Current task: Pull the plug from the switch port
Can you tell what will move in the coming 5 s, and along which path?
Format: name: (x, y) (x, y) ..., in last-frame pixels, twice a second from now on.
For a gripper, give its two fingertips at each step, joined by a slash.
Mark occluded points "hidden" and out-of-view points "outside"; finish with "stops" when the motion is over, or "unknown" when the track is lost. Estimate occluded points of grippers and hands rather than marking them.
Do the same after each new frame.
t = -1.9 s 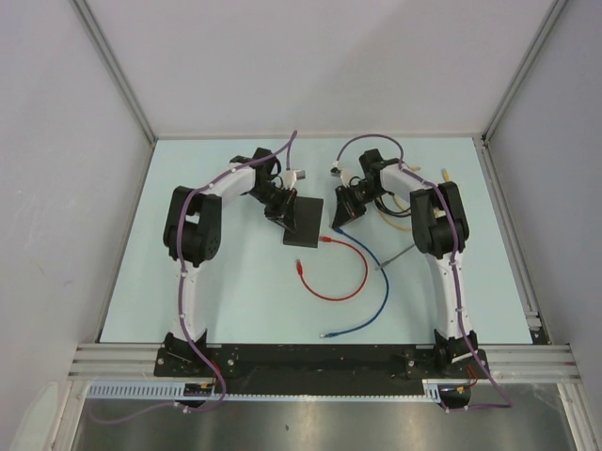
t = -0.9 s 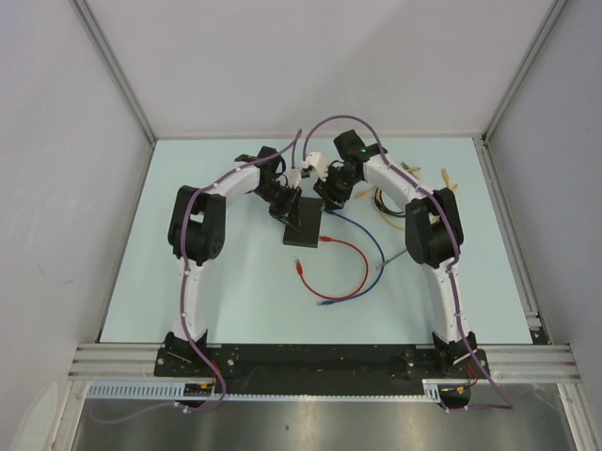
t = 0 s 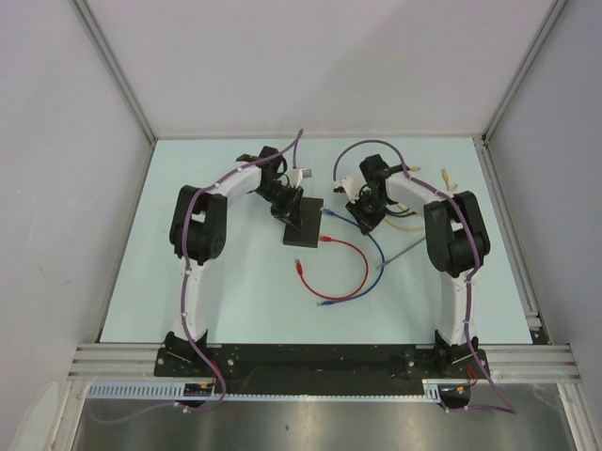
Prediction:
blue ethernet cable: (361, 260) (355, 241) (378, 183) (412, 199) (413, 204) stops
robot's left gripper: (301, 230)/(302, 230) (301, 230)/(302, 230) (302, 230)/(302, 230) (302, 230)/(303, 230) (302, 229)/(302, 229) (280, 229)/(280, 229) (282, 230)/(282, 230) (287, 214)/(287, 214) (282, 195)/(282, 195) (293, 220)/(293, 220) (294, 228)/(294, 228)
robot's right gripper: (364, 233)/(366, 231) (354, 204)/(354, 204) (384, 148)/(384, 148) (420, 173)/(420, 172) (373, 176)/(379, 171) (332, 215)/(332, 215) (324, 215)/(324, 215) (322, 210)/(322, 210) (331, 210)/(339, 206) (326, 224)/(330, 221) (326, 233)/(328, 230)

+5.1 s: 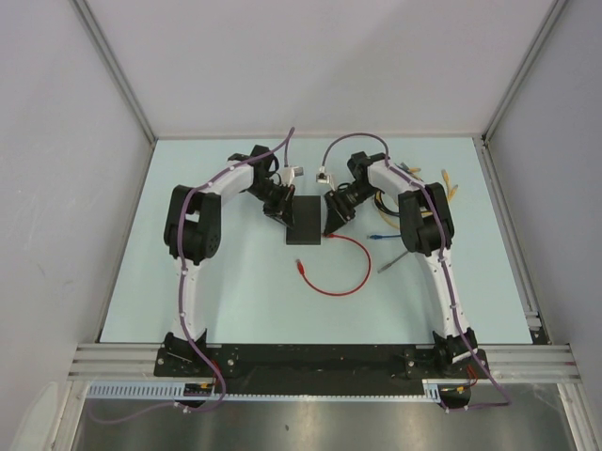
robot's right gripper: (325, 235)/(327, 232) (322, 236)/(324, 234) (322, 235)/(324, 234) (322, 235)/(323, 234) (322, 236)/(323, 236) (322, 236)/(323, 235) (328, 236)/(328, 235) (335, 233)/(337, 232) (347, 249)/(352, 241) (349, 243)/(349, 243) (384, 188)/(384, 188)

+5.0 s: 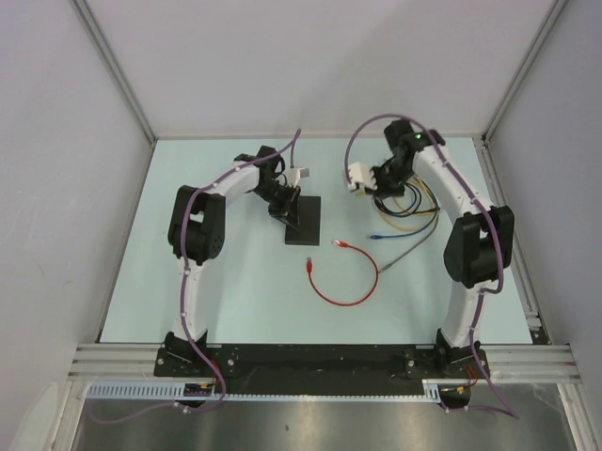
red ethernet cable: (346, 276) (346, 276) (344, 277) (342, 278) (342, 277) (351, 264) (353, 260) (353, 260) (352, 260) (345, 259) (352, 203)
robot's left gripper: (299, 229)/(299, 229) (300, 229)/(300, 229) (300, 230)/(300, 230) (302, 232)/(302, 232) (303, 232)/(303, 232) (298, 226)/(298, 226) (297, 224)/(297, 224) (293, 223)/(293, 223) (294, 222)/(294, 222) (293, 222)/(294, 222) (286, 218)/(286, 218)
robot's right gripper: (380, 200)/(380, 200) (373, 256)/(367, 239) (367, 305)/(360, 294) (357, 310)/(351, 301) (357, 296)/(357, 296) (364, 231)/(364, 231) (336, 255)/(338, 238) (344, 275)/(344, 261) (349, 294)/(347, 282) (346, 287)/(346, 287) (351, 230)/(351, 230)

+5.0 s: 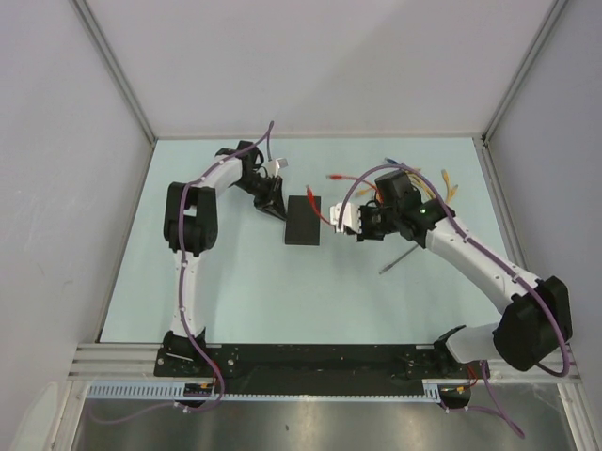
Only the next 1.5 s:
red ethernet cable: (351, 204) (385, 182) (403, 192) (407, 195)
robot's left gripper: (286, 218)/(286, 218) (284, 219)/(285, 219) (283, 218)/(285, 218) (257, 164)/(278, 168)
robot's right gripper: (351, 230)/(351, 230) (384, 194)/(384, 194) (387, 204)/(399, 179) (391, 112)/(423, 108)

